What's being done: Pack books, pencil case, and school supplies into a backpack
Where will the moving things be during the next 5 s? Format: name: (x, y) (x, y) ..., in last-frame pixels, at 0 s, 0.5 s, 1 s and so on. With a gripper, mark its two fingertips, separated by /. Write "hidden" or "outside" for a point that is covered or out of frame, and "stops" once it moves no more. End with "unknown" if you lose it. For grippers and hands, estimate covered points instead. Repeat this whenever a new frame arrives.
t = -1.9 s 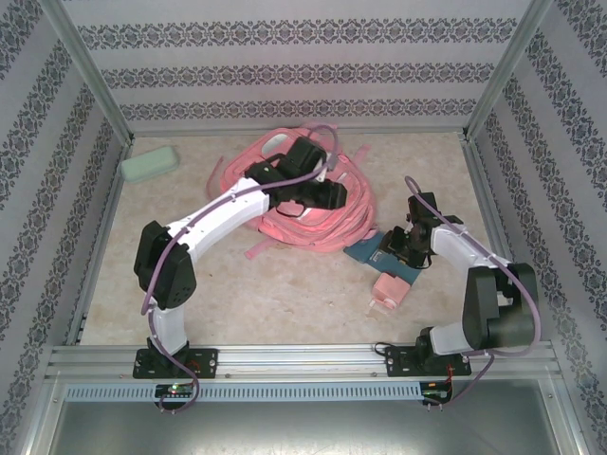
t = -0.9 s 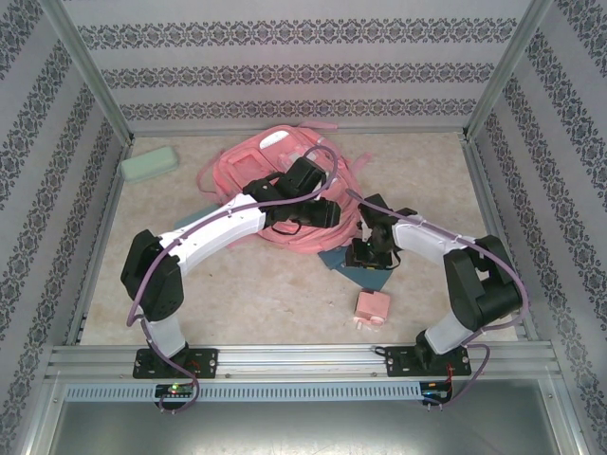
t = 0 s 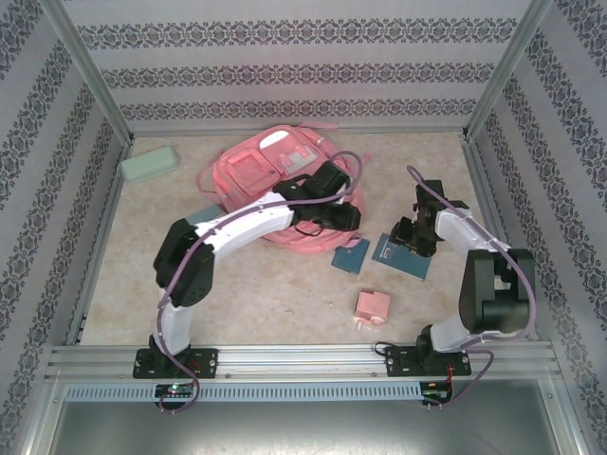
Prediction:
dark blue book: (402, 257) (402, 257) (402, 257) (402, 257) (403, 257) (400, 251) (403, 245) (403, 241) (398, 238) (395, 236) (388, 226)
robot's left gripper: (352, 224)/(362, 225) (388, 248)/(395, 249) (383, 252)/(391, 253) (382, 250)/(390, 252) (383, 252)/(388, 253) (377, 249)/(382, 249) (380, 252)/(385, 253) (375, 229)/(386, 232) (323, 195)/(334, 202) (319, 207)/(327, 214) (322, 200)/(323, 200)
robot's right gripper: (395, 239)/(409, 245) (416, 237)/(432, 247) (419, 244)/(436, 258) (416, 252)/(432, 266) (415, 251)/(430, 265) (414, 240)/(425, 252) (405, 241)/(408, 245) (414, 235)/(416, 238) (402, 232)/(405, 235) (401, 231)/(403, 234) (395, 224)/(398, 227)

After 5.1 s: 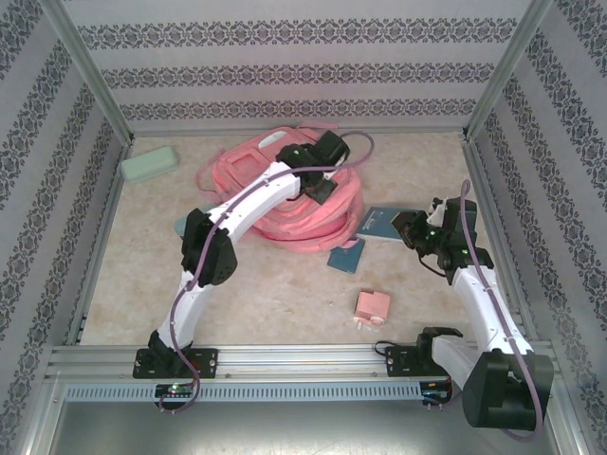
dark blue book: (386, 224) (341, 196) hidden hidden hidden hidden (309, 173) stops
small blue wallet: (345, 255) (347, 255) (347, 255) (347, 256) (347, 256) (347, 256) (347, 256) (346, 255) (351, 249) (371, 223) (338, 192)
robot's left gripper: (321, 189)/(322, 189) (303, 155)/(304, 155) (300, 147)/(301, 147) (300, 145)/(301, 145) (301, 146)/(302, 146) (302, 148)/(303, 148) (305, 154)/(306, 154) (305, 154)/(305, 154) (304, 153)/(305, 154) (302, 151)/(303, 151) (301, 148)/(302, 148)
robot's right gripper: (392, 218)/(394, 221) (348, 190)/(350, 193) (316, 162)/(318, 165) (295, 143)/(304, 165) (306, 148)/(319, 172) (325, 181)/(350, 198) (347, 242)/(366, 251) (346, 255)/(361, 264) (355, 254)/(356, 255) (379, 231)/(380, 231) (332, 195)/(332, 195)

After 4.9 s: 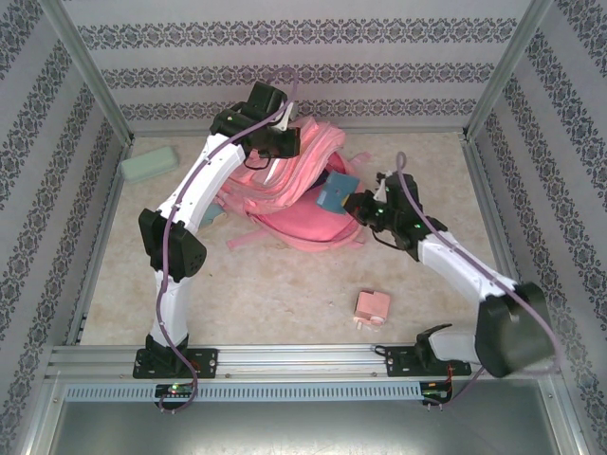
robot's right gripper: (343, 200)/(344, 200) (302, 188)/(302, 188) (284, 173)/(293, 184) (312, 180)/(326, 190) (356, 240)/(387, 253) (359, 289)/(392, 301) (354, 294)/(387, 306) (350, 294)/(383, 305) (354, 290)/(387, 302) (347, 295)/(381, 302) (347, 300)/(382, 299)

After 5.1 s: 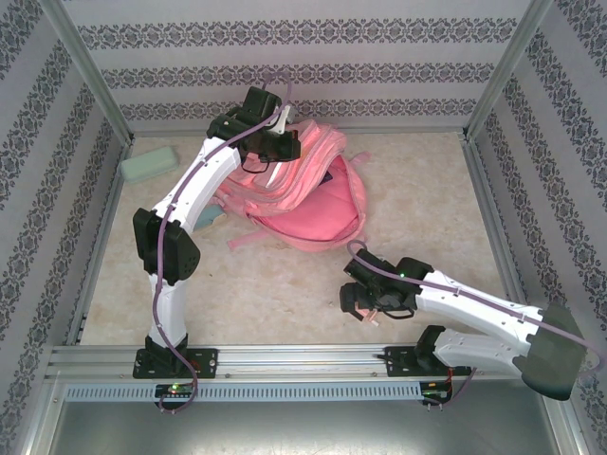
pink pencil sharpener: (363, 304) (363, 304) (363, 304) (356, 302) (355, 300) (355, 300) (355, 295) (358, 267) (348, 216) (333, 195) (336, 197)
robot's right gripper: (347, 299)/(382, 298) (342, 302)/(376, 294) (337, 321)/(370, 309) (313, 316)/(346, 304) (328, 295)/(363, 290) (340, 286)/(375, 288) (341, 291)/(371, 292) (341, 266)/(369, 267) (328, 205)/(354, 207) (318, 186)/(343, 188) (320, 191)/(351, 194)

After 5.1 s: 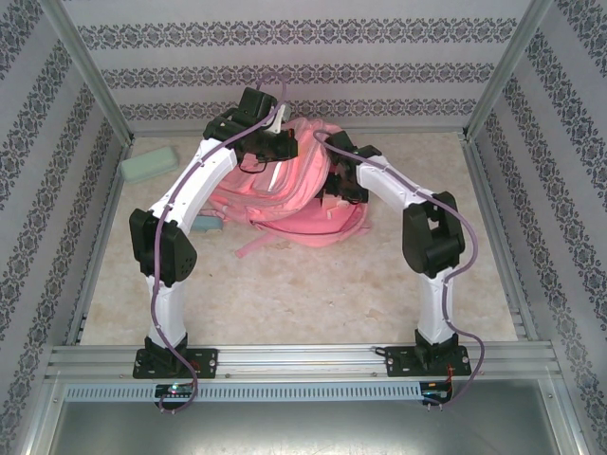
pink backpack: (288, 183) (288, 184) (285, 186) (286, 187) (307, 189) (328, 192) (336, 197) (323, 205) (311, 213) (304, 218) (304, 218)
robot's left gripper: (301, 151)/(302, 151) (299, 152)/(304, 152) (251, 163)/(267, 159) (203, 218)/(217, 209) (244, 213)/(251, 208) (273, 190)/(279, 186) (288, 186)/(294, 183) (257, 188)/(268, 182) (204, 217)/(222, 204) (192, 222)/(210, 208) (194, 224)/(211, 210)
robot's right gripper: (322, 190)/(353, 194) (329, 195)/(362, 199) (327, 210)/(360, 212) (323, 175)/(353, 175) (341, 184)/(345, 184) (347, 239)/(351, 238) (314, 264)/(322, 263) (358, 213)/(369, 213) (296, 238)/(307, 235) (267, 246)/(284, 233) (272, 237)/(272, 237)

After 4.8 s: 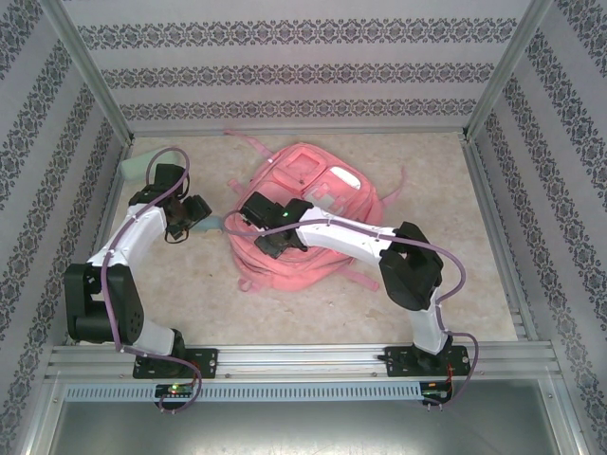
pink pencil sharpener: hidden hidden (275, 249) (275, 249) (275, 249) (275, 248) (279, 248) (290, 251) stops
light blue stapler: (196, 223) (196, 223) (196, 223) (196, 225) (209, 216) (244, 220) (258, 220) (272, 224) stops
robot's left gripper: (192, 225)/(209, 211) (197, 226)/(213, 211) (195, 228)/(209, 211) (197, 225)/(203, 217) (204, 212)/(210, 203) (251, 217)/(259, 211) (255, 214)/(264, 208) (274, 223)/(282, 218) (259, 227)/(281, 214) (201, 206)/(229, 187) (168, 177)/(189, 155)
robot's right gripper: (271, 240)/(275, 236) (277, 224)/(277, 224) (279, 216)/(279, 216) (280, 214)/(280, 214) (296, 186)/(296, 186) (298, 182)/(298, 182) (297, 184)/(297, 184) (298, 187)/(298, 187) (298, 186)/(298, 186) (294, 188)/(294, 188) (291, 194)/(291, 194)

